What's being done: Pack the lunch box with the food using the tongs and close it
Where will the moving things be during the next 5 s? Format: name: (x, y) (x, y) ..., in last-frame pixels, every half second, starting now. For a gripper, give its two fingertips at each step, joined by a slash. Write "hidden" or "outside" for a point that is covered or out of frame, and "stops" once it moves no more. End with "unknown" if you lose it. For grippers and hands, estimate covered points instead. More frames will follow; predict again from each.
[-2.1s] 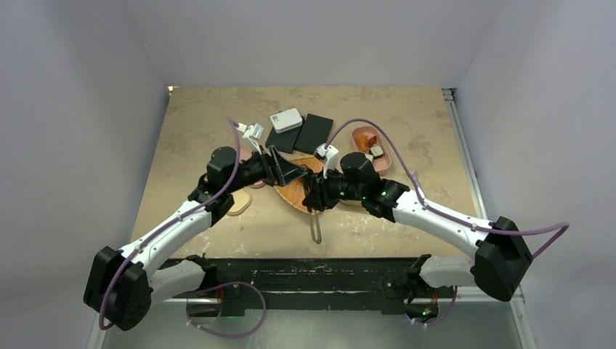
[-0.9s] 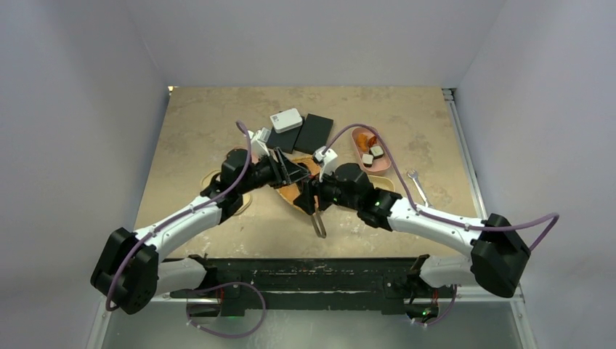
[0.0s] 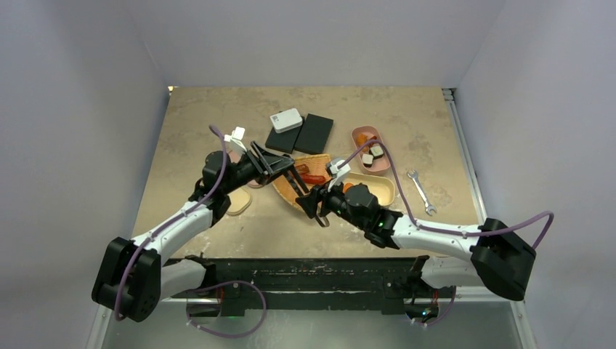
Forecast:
black-tipped metal tongs: (306, 194) (305, 194) (301, 198) (297, 207) (299, 215) (299, 217) (296, 208) (292, 192) (291, 188) (287, 189) (286, 188)
robot's left gripper: (290, 166)/(293, 160) (288, 167)/(291, 161) (286, 171)/(294, 164) (276, 167)/(291, 163) (268, 188)/(284, 184) (271, 193)/(286, 190) (273, 184)/(288, 183) (282, 180)/(289, 177) (284, 178)/(288, 174) stops
robot's right gripper: (296, 198)/(309, 190) (292, 201)/(304, 193) (293, 201)/(307, 192) (301, 205)/(304, 204) (299, 220)/(307, 217) (300, 224)/(303, 223) (299, 209)/(299, 209) (294, 192)/(294, 192) (295, 191)/(295, 191) (291, 191)/(292, 190) (287, 196)/(302, 186)

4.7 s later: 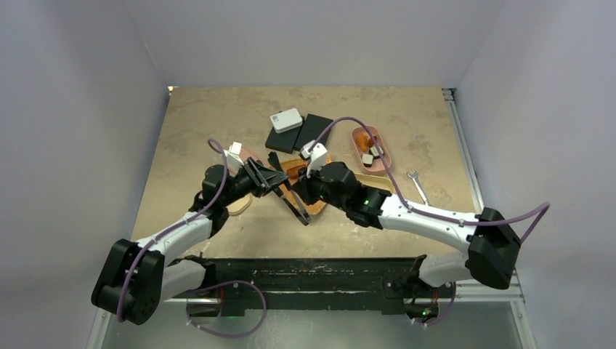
black-tipped metal tongs: (287, 189) (285, 187) (283, 184) (285, 185) (293, 188) (306, 191) (325, 195) (333, 192) (342, 189) (339, 195) (336, 193)
robot's left gripper: (286, 177)/(287, 174) (286, 174)/(287, 171) (285, 173)/(286, 170) (284, 175)/(286, 171) (275, 174)/(287, 166) (260, 169)/(278, 164) (236, 141)/(260, 141) (232, 148)/(257, 150) stops
robot's right gripper: (292, 186)/(293, 185) (288, 201)/(302, 191) (281, 205)/(294, 197) (283, 202)/(291, 197) (287, 206)/(293, 203) (304, 204)/(309, 202) (327, 205)/(332, 203) (341, 193)/(345, 192) (343, 200)/(348, 199) (341, 207)/(345, 206) (337, 212)/(341, 210)

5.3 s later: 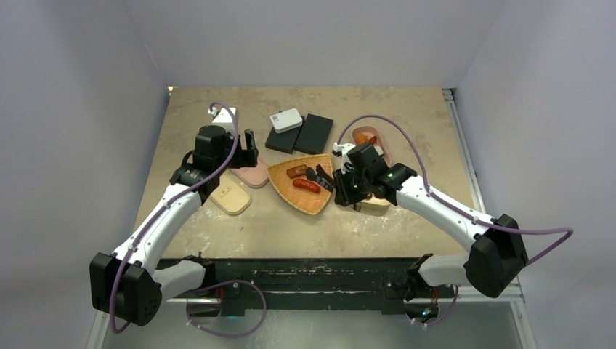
black-tipped metal tongs: (334, 189) (333, 196) (326, 203) (328, 201) (331, 196) (341, 193) (354, 190) (365, 189) stops
red sausage: (306, 185) (306, 186) (302, 188) (304, 184) (306, 184) (319, 179) (335, 172) (349, 169) (350, 174) (352, 176) (356, 179)
robot's right gripper: (336, 201)/(342, 198) (336, 207)/(342, 204) (331, 215)/(336, 212) (333, 213)/(336, 212) (333, 209)/(336, 208) (340, 205)/(344, 204) (360, 200)/(363, 199) (366, 201)/(369, 200) stops

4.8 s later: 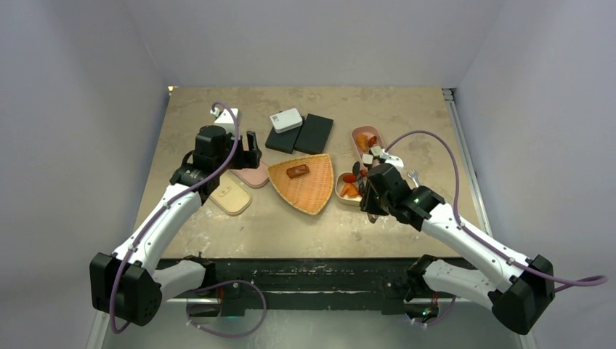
black-tipped metal tongs: (366, 193) (372, 186) (353, 185) (336, 184) (328, 185) (323, 185) (321, 185) (320, 185) (318, 183) (316, 176) (318, 182)
robot's right gripper: (362, 203)/(369, 204) (369, 196)/(378, 198) (355, 192)/(361, 192) (333, 193)/(339, 192) (323, 194)/(329, 192) (322, 195)/(328, 193) (320, 195)/(326, 194) (317, 204)/(322, 202) (319, 193)/(324, 191) (318, 186)/(323, 184) (318, 193)/(323, 191)

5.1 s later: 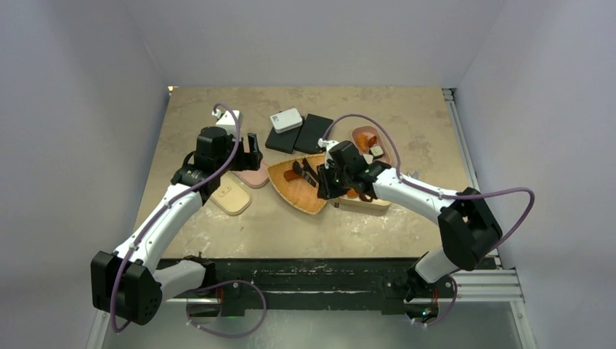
black-tipped metal tongs: (319, 183) (320, 192) (317, 193) (314, 193) (310, 194) (322, 203) (326, 201) (329, 199) (326, 195) (323, 193) (320, 191)
brown meat piece: (295, 174) (294, 177) (295, 178) (297, 178) (298, 178) stops
robot's right gripper: (319, 195)/(324, 193) (322, 204)/(326, 201) (315, 190)/(320, 188) (306, 194)/(310, 192) (312, 206)/(316, 204) (325, 215)/(329, 213) (328, 214)/(333, 213) (330, 210)/(335, 209) (327, 208)/(332, 208) (314, 194)/(318, 193) (316, 194)/(321, 193)

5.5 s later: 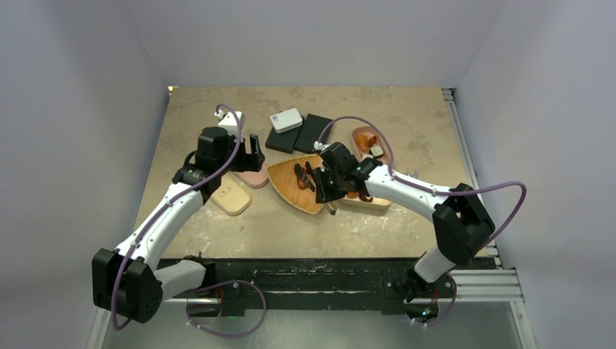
black-tipped metal tongs: (318, 188) (316, 190) (313, 187) (313, 184) (317, 181) (326, 192) (333, 189) (333, 189) (333, 192) stops
robot's left gripper: (241, 154)/(263, 157) (241, 154)/(264, 157) (241, 154)/(264, 157) (241, 154)/(264, 157) (241, 154)/(264, 157) (241, 155)/(264, 157) (241, 155)/(264, 157) (246, 158)/(267, 160) (262, 175)/(277, 175) (269, 180)/(280, 180) (274, 180)/(280, 180)
robot's right gripper: (318, 200)/(323, 199) (316, 203)/(322, 201) (316, 201)/(320, 200) (314, 197)/(319, 195) (318, 194)/(322, 193) (327, 209)/(332, 208) (333, 200)/(340, 199) (332, 201)/(338, 200) (335, 201)/(339, 201) (333, 204)/(336, 204) (329, 204)/(331, 204)

